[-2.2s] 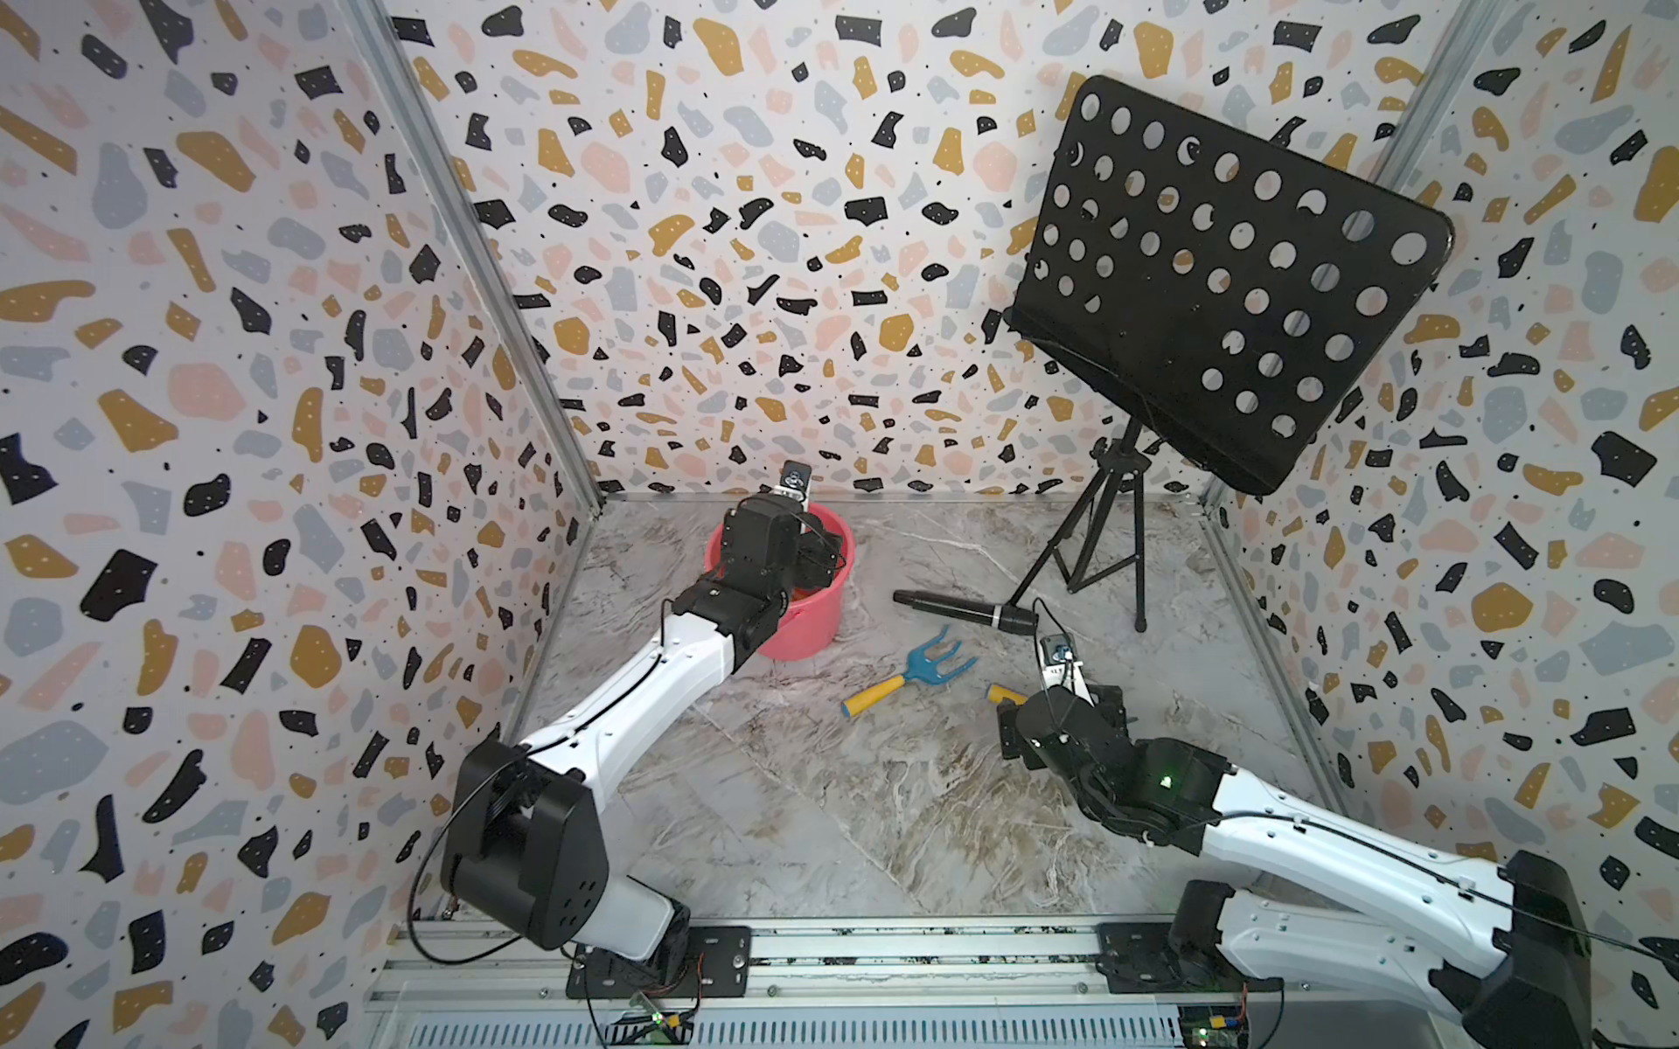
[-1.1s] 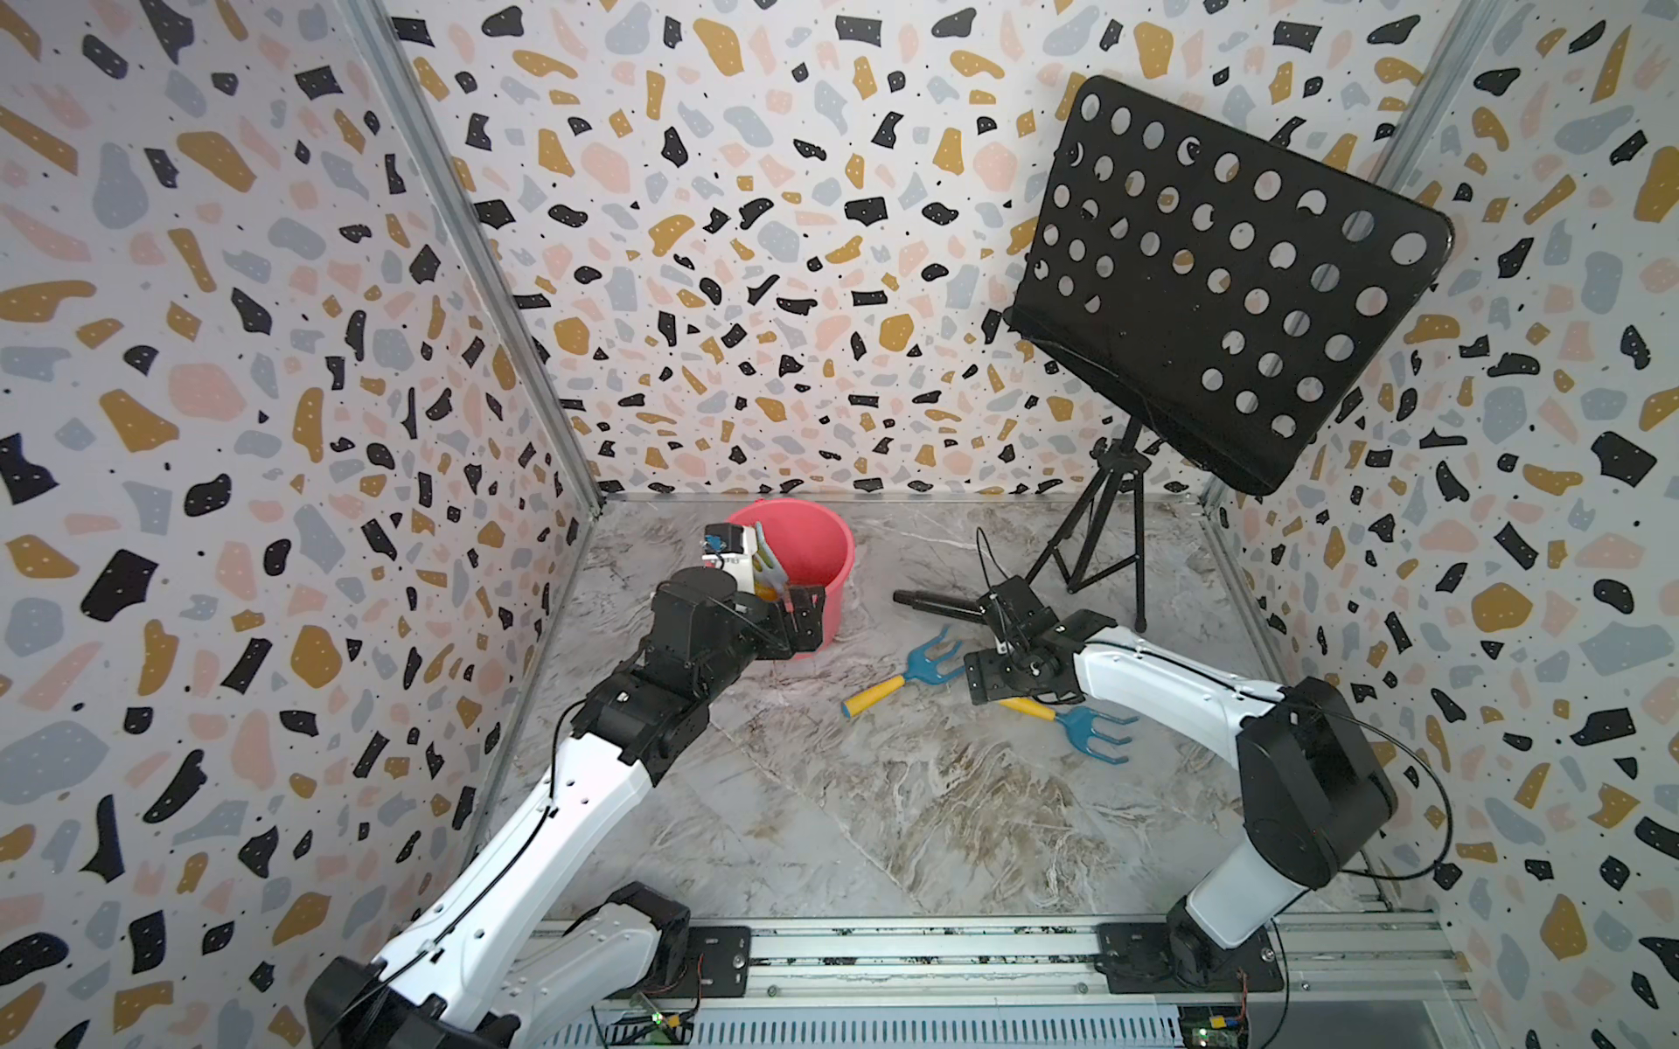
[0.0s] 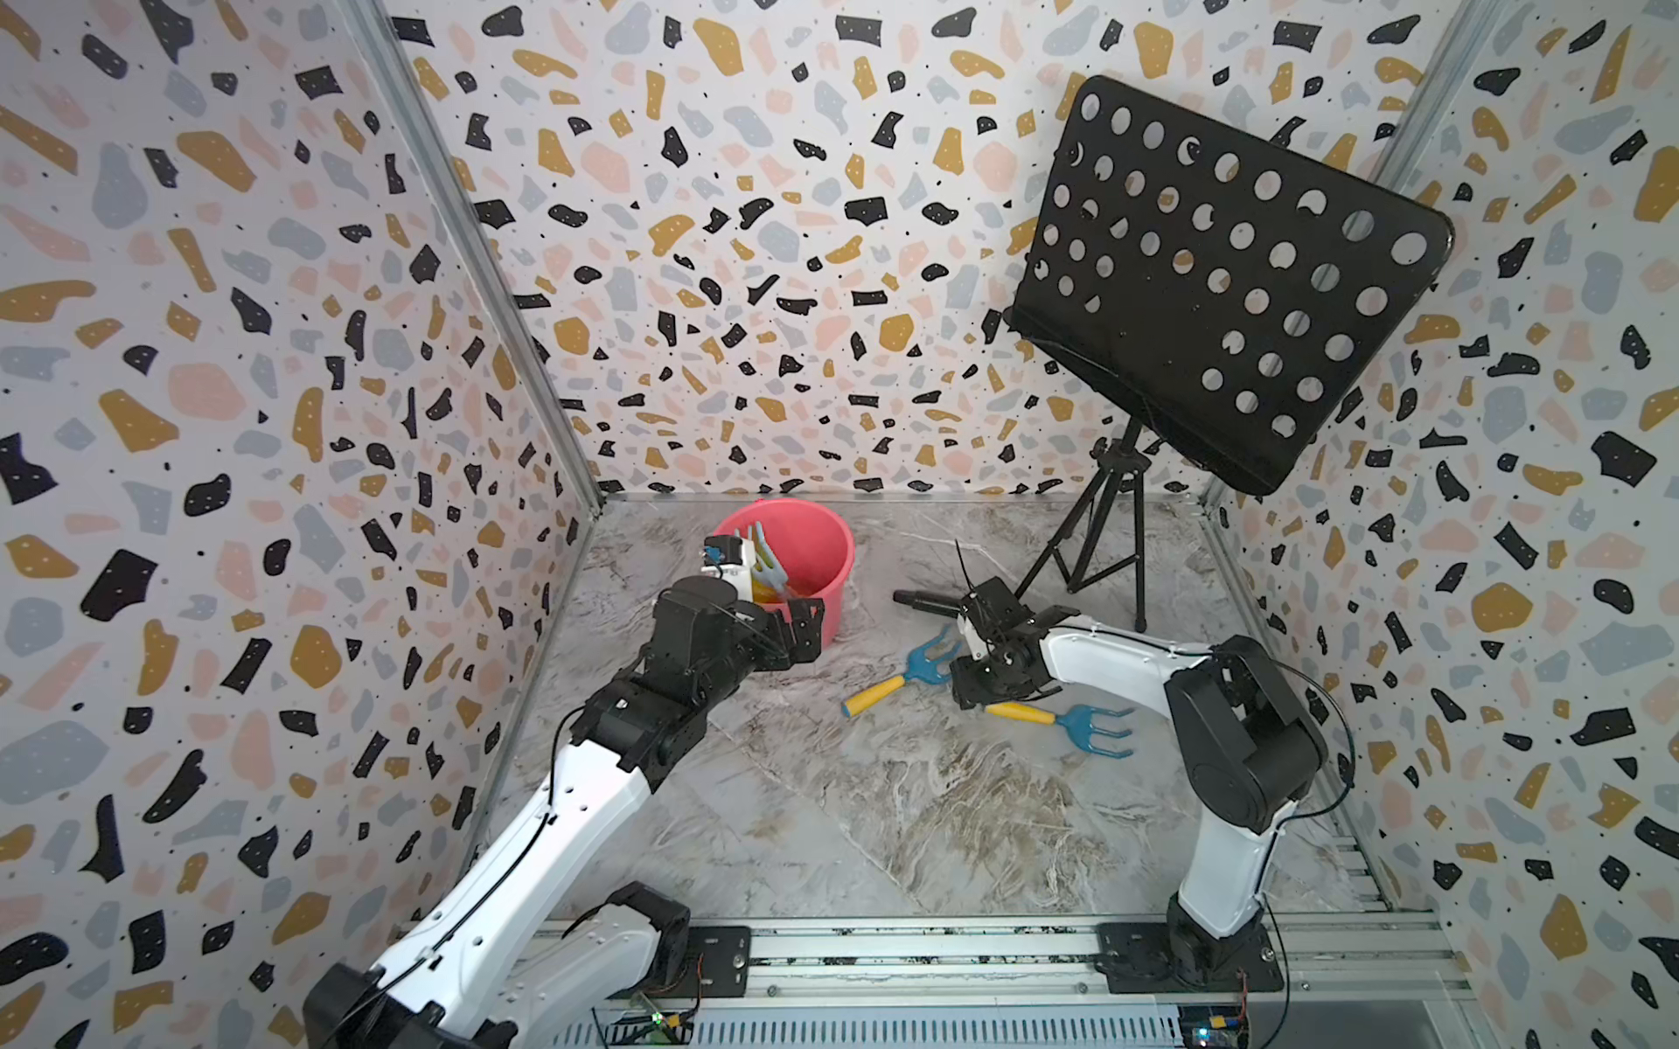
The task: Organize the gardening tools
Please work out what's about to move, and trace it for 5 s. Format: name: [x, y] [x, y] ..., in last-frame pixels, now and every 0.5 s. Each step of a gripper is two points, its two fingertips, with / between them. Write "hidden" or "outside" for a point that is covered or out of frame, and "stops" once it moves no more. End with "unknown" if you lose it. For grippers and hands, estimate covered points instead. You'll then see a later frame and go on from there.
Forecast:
blue hand fork with yellow handle: [1062, 721] [1066, 735] [1070, 745] [1069, 745] [1065, 744] [1059, 740] [1052, 736] [1032, 722] [1006, 695] [977, 671] [951, 671]
robot's left gripper: [753, 610]/[821, 605] [753, 612]/[820, 606] [753, 615]/[820, 608] [755, 615]/[821, 607] [756, 616]/[822, 608] [756, 616]/[822, 608] [754, 617]/[821, 609] [761, 623]/[827, 616] [815, 629]/[878, 629] [892, 633]/[948, 637] [904, 636]/[947, 639]
robot's right gripper: [952, 697]/[985, 692] [972, 743]/[999, 742] [1015, 763]/[1049, 763] [1027, 765]/[1086, 768] [1026, 763]/[1072, 766] [1042, 772]/[1077, 774] [1048, 771]/[1063, 772] [1032, 770]/[1047, 770] [1000, 730]/[1012, 729] [969, 715]/[980, 712] [949, 713]/[959, 708]

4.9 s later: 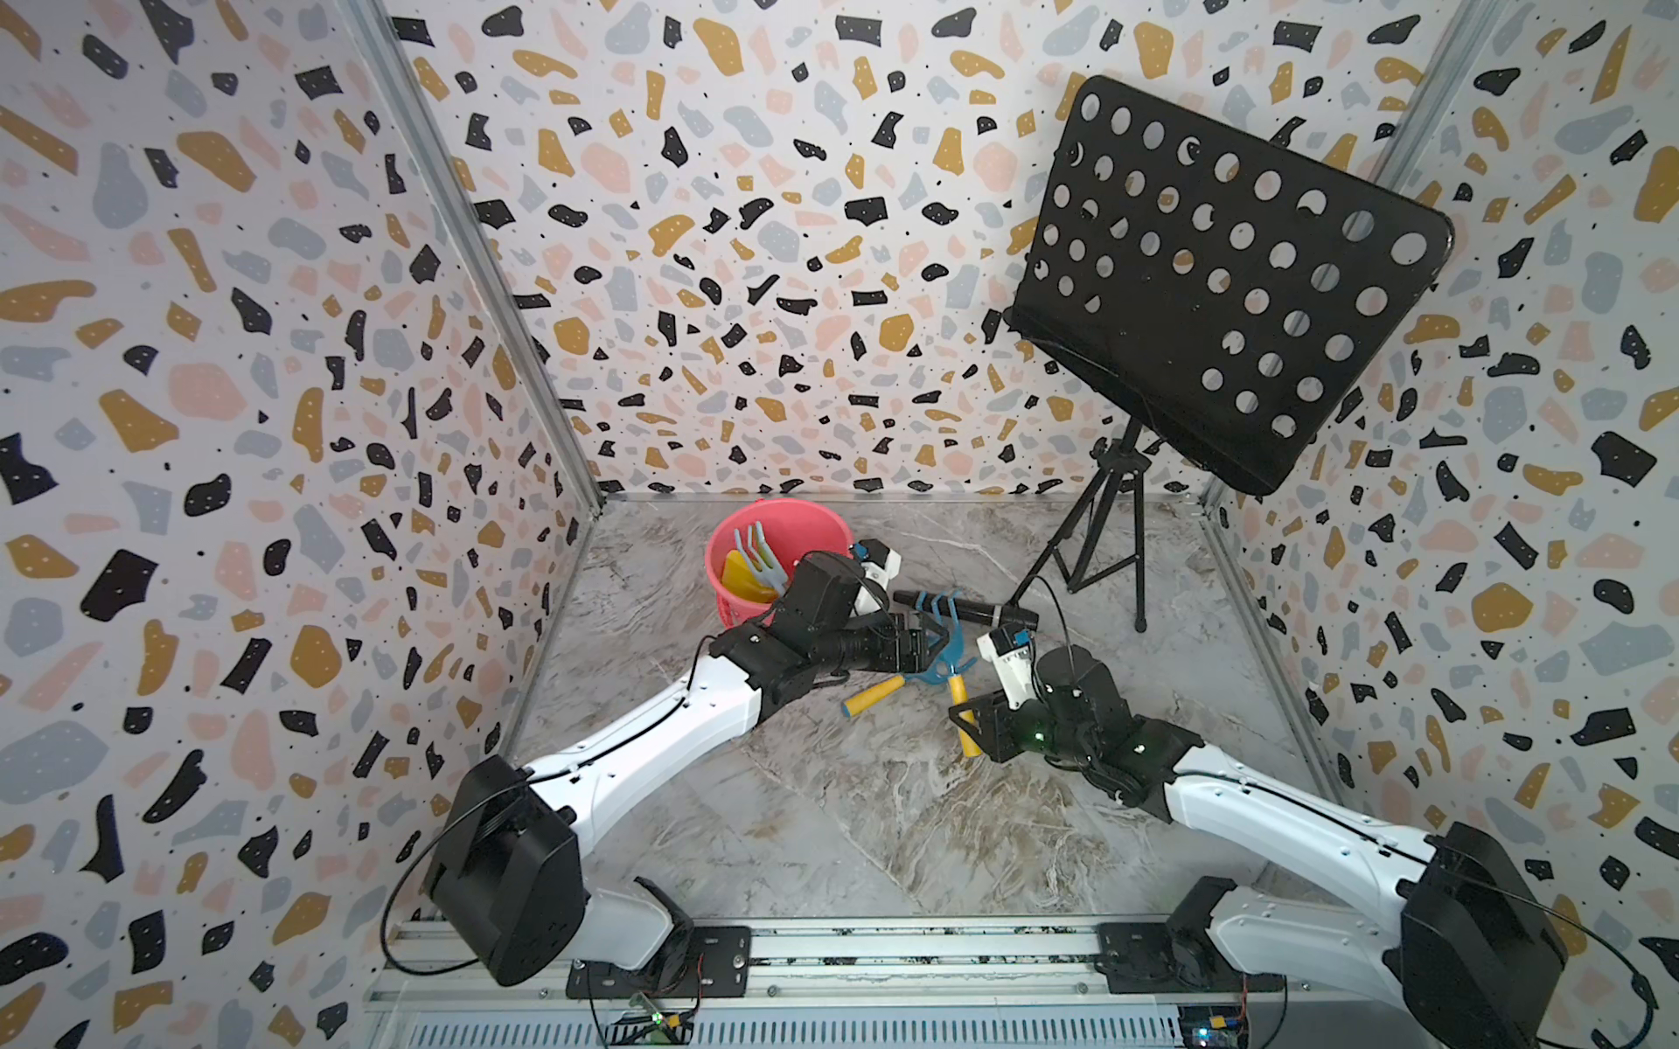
blue hand fork with yellow handle: [952, 671] [947, 672] [942, 677] [929, 682] [887, 636] [820, 555] [796, 502] [800, 519] hidden hidden hidden
robot's left gripper: [903, 637]/[949, 639] [912, 632]/[942, 634] [926, 628]/[928, 629] [916, 632]/[917, 633] [875, 605]/[877, 605] [794, 525]/[795, 525] [795, 476]/[797, 476] [810, 489]/[812, 490] [808, 519]/[810, 519] [794, 526]/[816, 529] [731, 507]/[806, 507]
robot's right gripper: [951, 713]/[961, 708] [945, 717]/[955, 712] [941, 721]/[952, 716] [936, 722]/[967, 705] [944, 714]/[996, 689] [952, 713]/[1006, 691] [953, 715]/[1008, 694] [954, 718]/[1009, 697] [956, 715]/[1012, 697] [951, 717]/[1007, 707] [932, 690]/[992, 680]

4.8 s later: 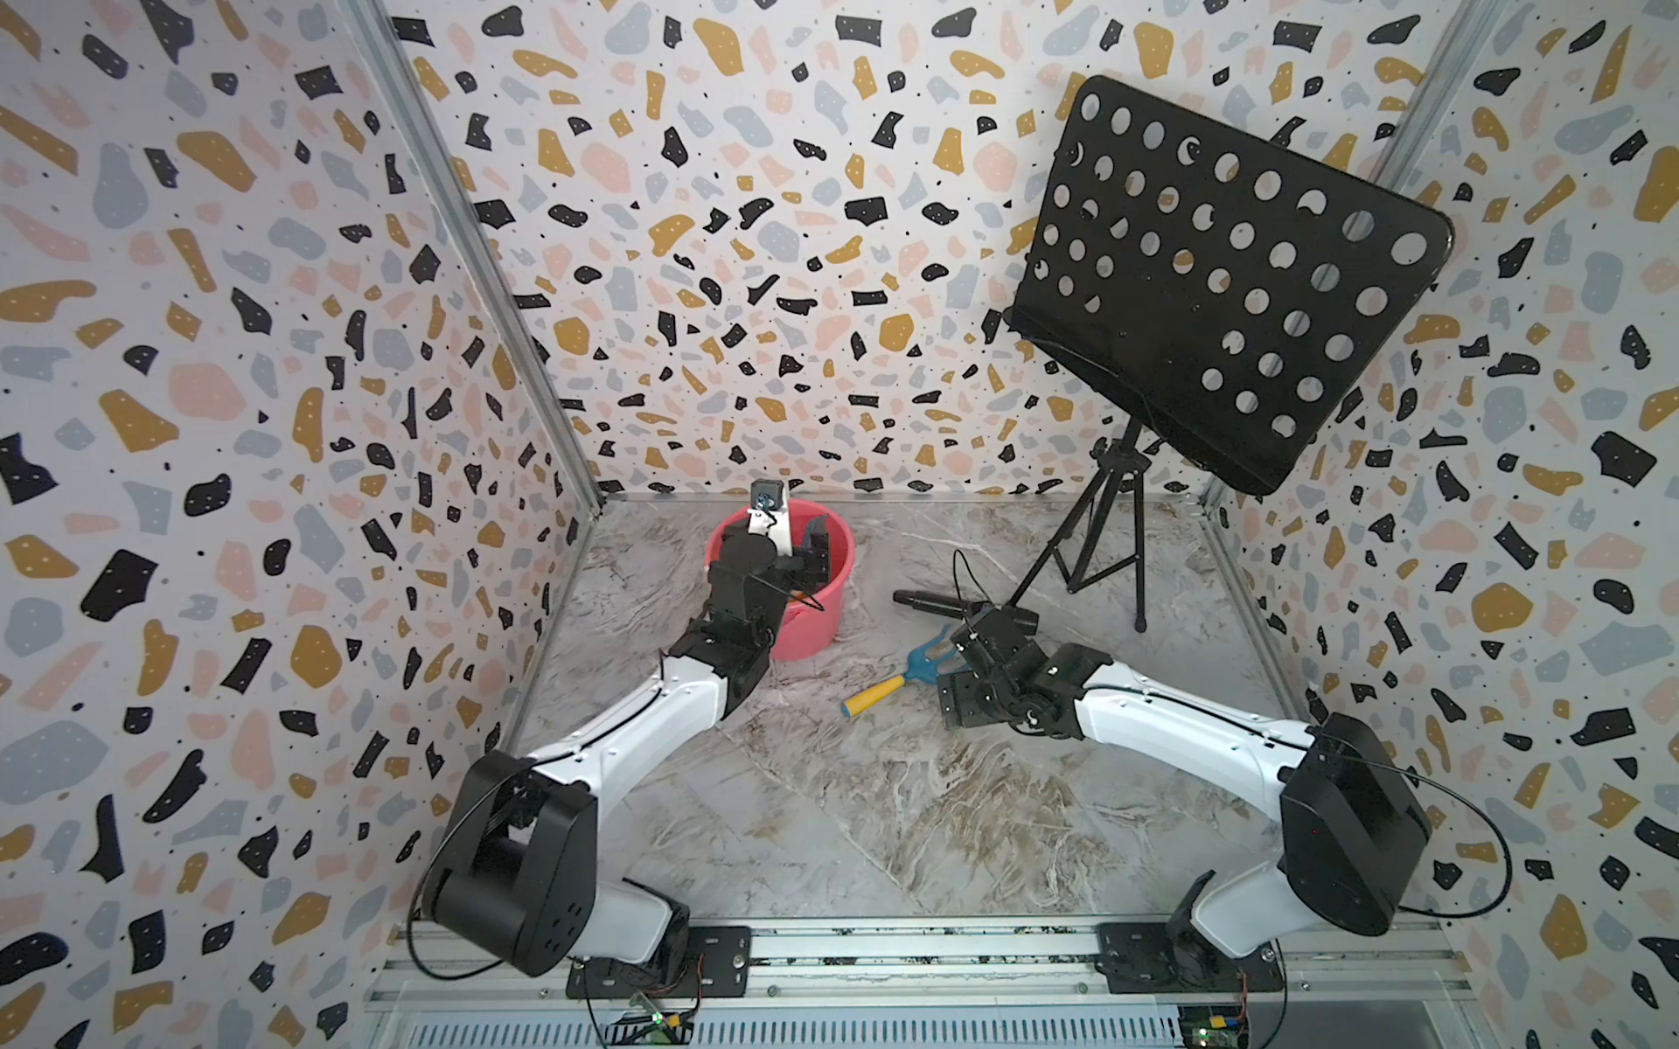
robot's left gripper: [761, 515]/[821, 520] [710, 523]/[787, 517] [682, 545]/[760, 532] [681, 557]/[758, 543] [682, 559]/[758, 543] [681, 562]/[758, 547] [681, 566]/[757, 550] [682, 576]/[758, 560] [689, 591]/[763, 575] [693, 600]/[766, 583] [695, 605]/[768, 590]
robot's right gripper: [942, 700]/[1000, 691] [902, 679]/[962, 662] [875, 679]/[929, 655] [876, 681]/[928, 653] [871, 676]/[921, 647] [863, 678]/[914, 650] [865, 690]/[916, 661] [913, 727]/[967, 700] [927, 749]/[979, 725] [925, 749]/[966, 731] [925, 742]/[953, 730]

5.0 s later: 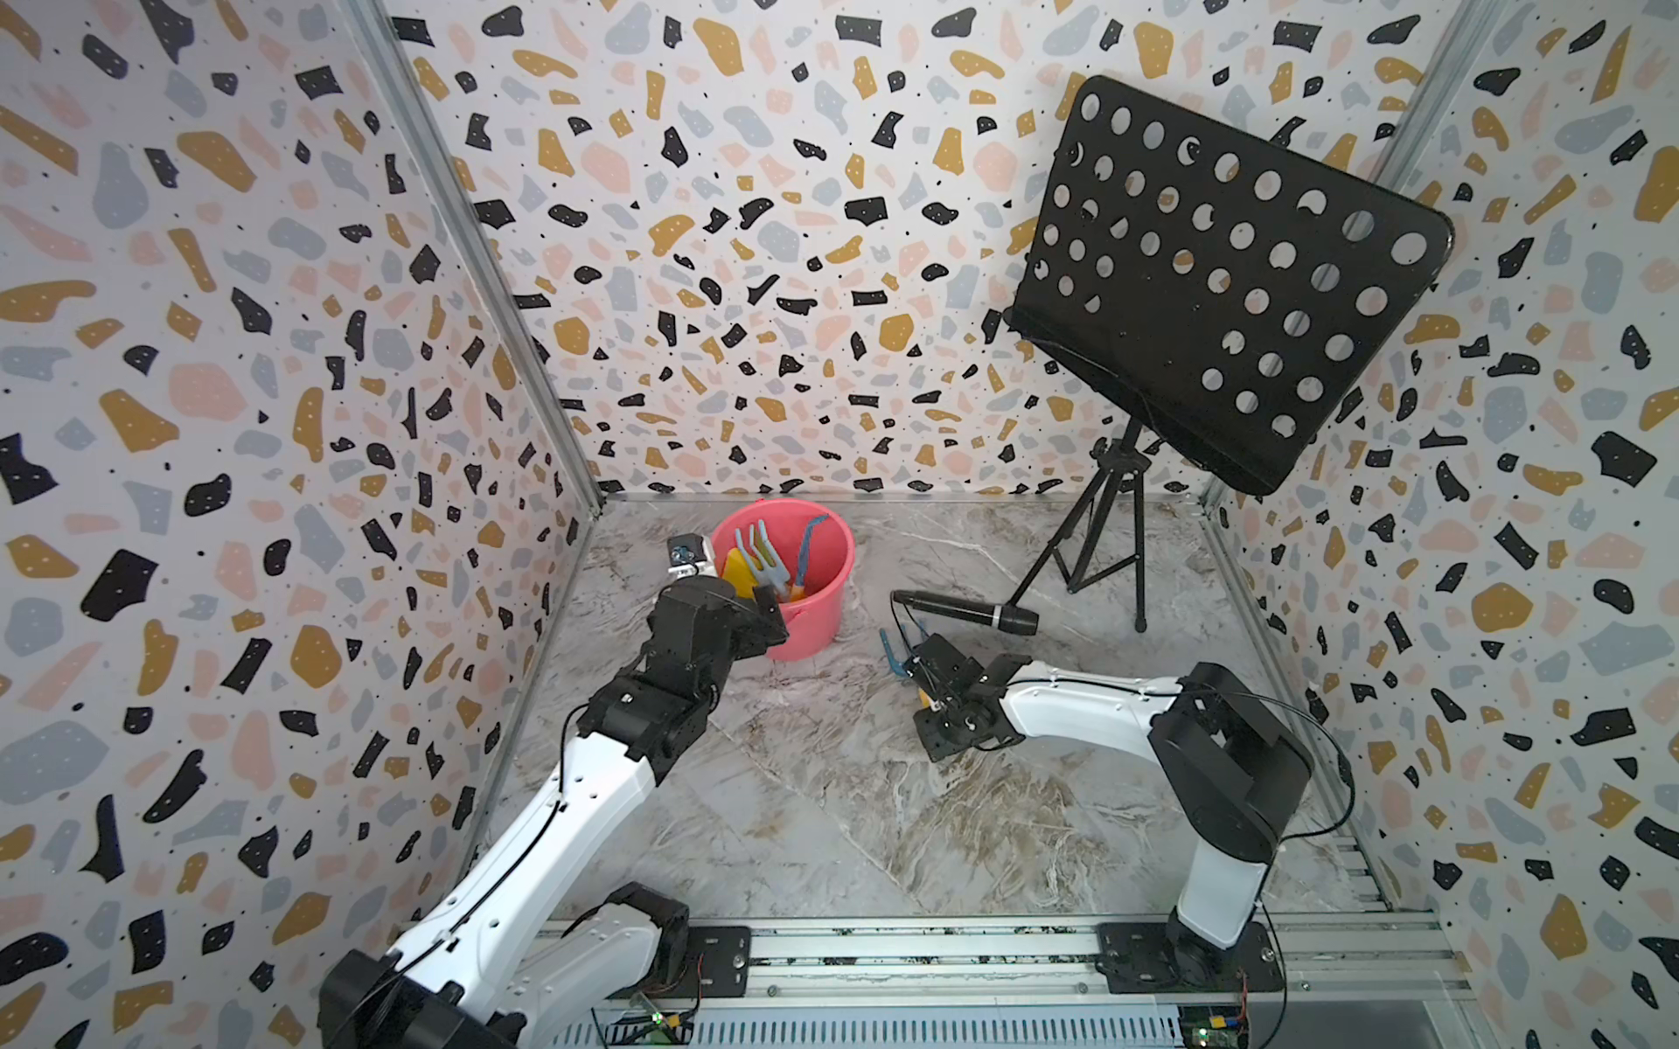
blue hand rake with yellow handle: [916, 690] [913, 690] [918, 692] [929, 660] [936, 631] [939, 622] [942, 619] [934, 617] [896, 588] [794, 536] [775, 542]
robot's left gripper: [695, 605]/[768, 590] [695, 608]/[768, 592] [706, 608]/[778, 595] [762, 614]/[826, 607] [833, 618]/[885, 612] [879, 610]/[925, 613] [900, 582]/[930, 588] [930, 570]/[932, 570] [882, 543]/[884, 544] [781, 498]/[783, 498] [756, 482]/[759, 482]
robot's right gripper: [925, 742]/[953, 730] [930, 739]/[944, 733] [941, 746]/[955, 739] [949, 720]/[963, 713] [954, 701]/[969, 694] [953, 696]/[967, 688] [954, 694]/[968, 685] [953, 695]/[967, 686] [947, 697]/[1004, 666] [977, 693]/[1041, 667] [981, 691]/[1046, 666]

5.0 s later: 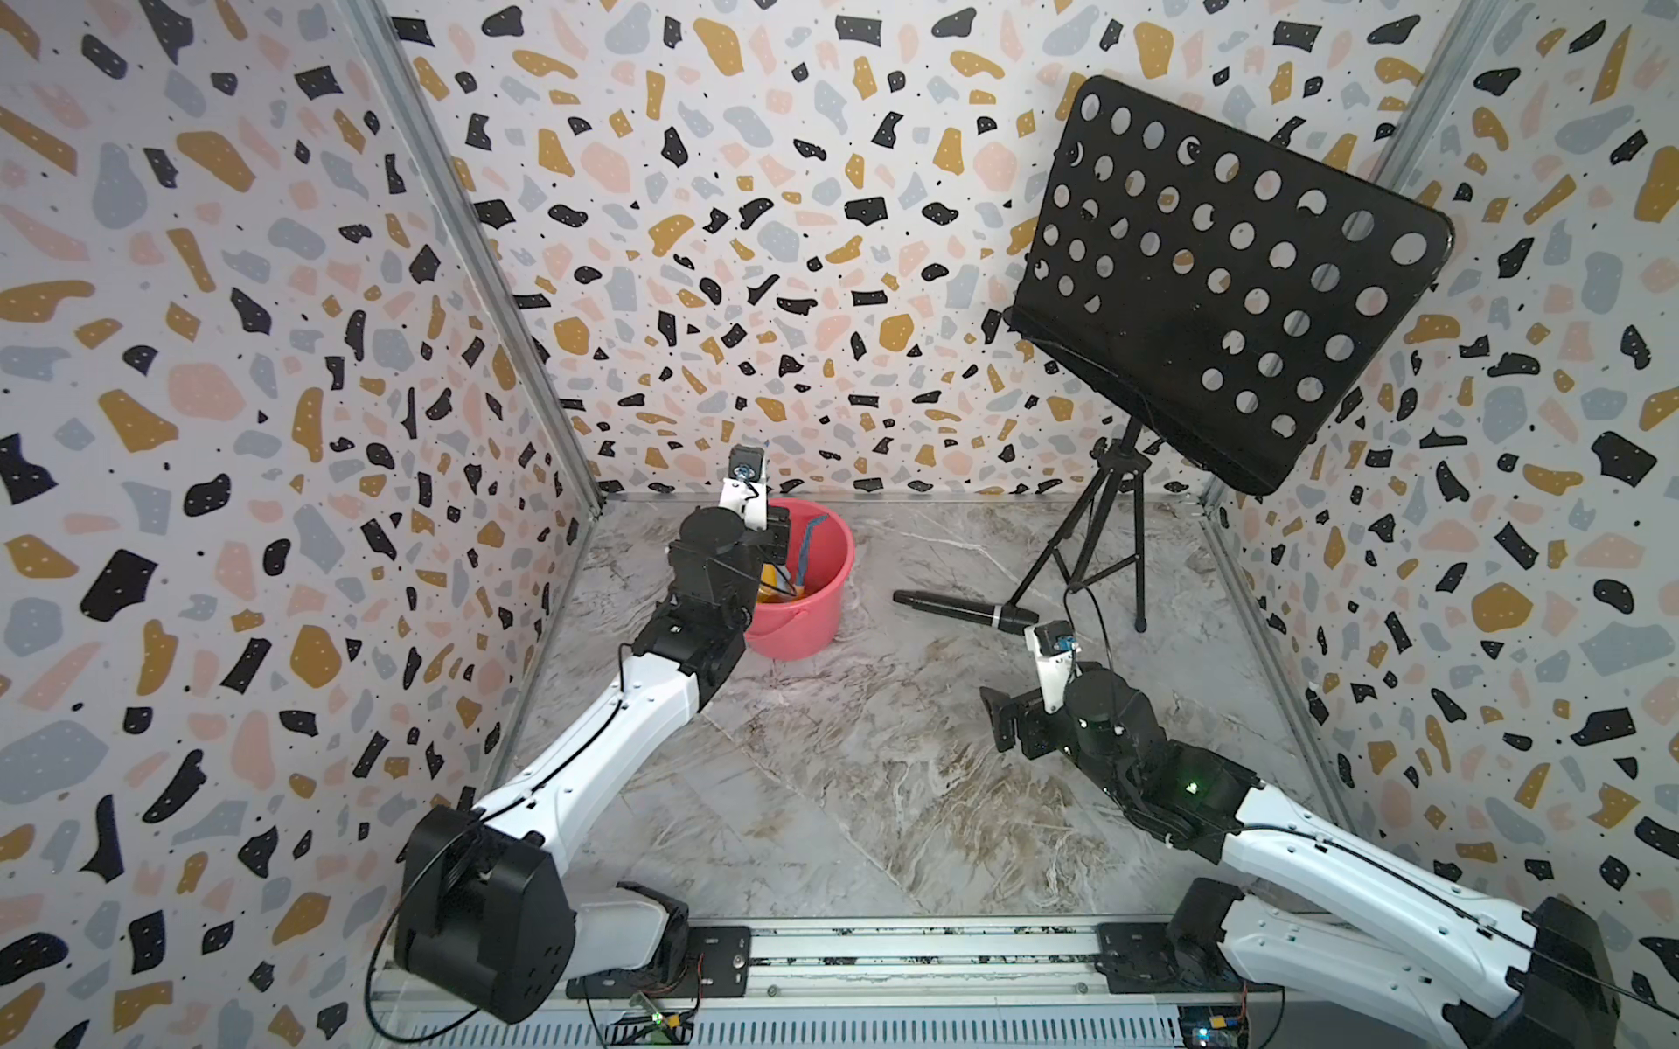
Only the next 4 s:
robot's left gripper: [758, 481]/[760, 482] [766, 516]/[768, 516] [729, 529]/[798, 529] [695, 542]/[774, 546] [706, 645]/[777, 660] [688, 664]/[757, 673] [667, 664]/[735, 666] stops
robot's right gripper: [982, 691]/[1047, 666] [996, 696]/[1063, 674] [1006, 692]/[1076, 672] [1039, 676]/[1113, 663] [1082, 664]/[1158, 657] [1111, 647]/[1185, 651] [1124, 634]/[1196, 639] [1107, 666]/[1172, 666] [1119, 651]/[1186, 657]

